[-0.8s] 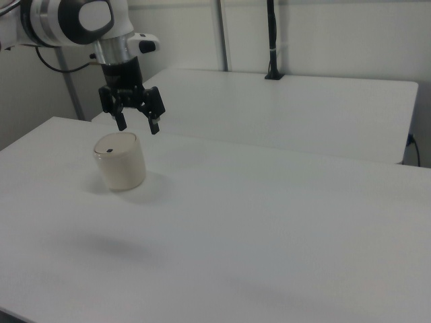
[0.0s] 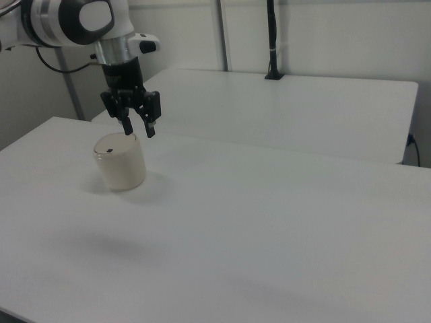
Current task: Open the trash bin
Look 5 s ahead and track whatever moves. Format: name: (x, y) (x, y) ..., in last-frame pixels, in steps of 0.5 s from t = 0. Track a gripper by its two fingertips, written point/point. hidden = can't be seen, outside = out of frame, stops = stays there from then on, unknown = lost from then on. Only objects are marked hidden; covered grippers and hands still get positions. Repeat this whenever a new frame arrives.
cream trash bin lid: (115, 143) (115, 143) (115, 143) (115, 143) (115, 142) (115, 140) (115, 139) (115, 132) (115, 122) stops
gripper: (153, 135)/(131, 133) (143, 137)/(141, 137) (141, 141)/(141, 141) (131, 138)/(130, 138) (120, 141)/(120, 141) (113, 144)/(113, 144) (113, 145)/(112, 145) (118, 132)/(117, 132) (133, 130)/(133, 130) (143, 131)/(141, 131) (157, 132)/(133, 131)

